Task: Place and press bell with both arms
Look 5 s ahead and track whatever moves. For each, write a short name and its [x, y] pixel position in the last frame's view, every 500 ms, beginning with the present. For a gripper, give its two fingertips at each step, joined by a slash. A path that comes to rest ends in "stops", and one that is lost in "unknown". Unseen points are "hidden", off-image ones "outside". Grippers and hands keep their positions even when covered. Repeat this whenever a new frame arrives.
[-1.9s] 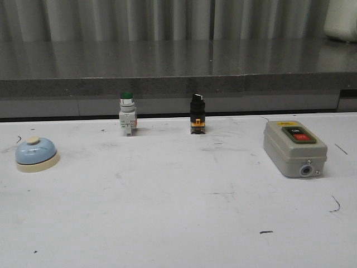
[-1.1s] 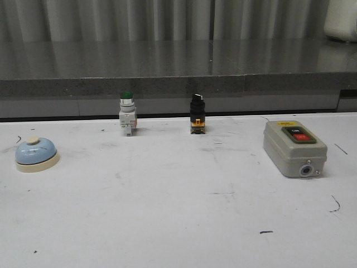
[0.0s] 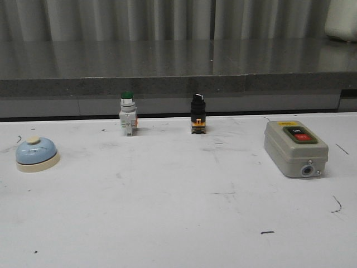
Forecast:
blue bell with cream base: [37, 155] [37, 155] [37, 155] [37, 155] [37, 155] [37, 155] [36, 155] [35, 155] [71, 137] [153, 156] [170, 165]
robot's left gripper: outside outside outside outside outside outside [8, 139]/[45, 139] [26, 162]/[57, 163] [59, 146]/[86, 149] [162, 151]/[187, 163] [165, 167]/[192, 182]

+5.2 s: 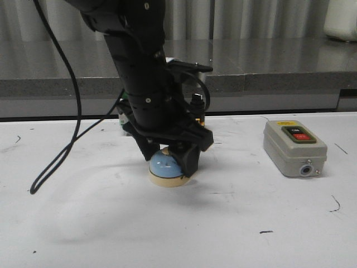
robot's left gripper: [163, 163]/[191, 178] [110, 73]/[145, 79] outside outside stops
robot's right gripper: outside outside outside outside outside outside [157, 75]/[157, 75] [162, 144]/[162, 144] [194, 35]/[194, 35] outside outside

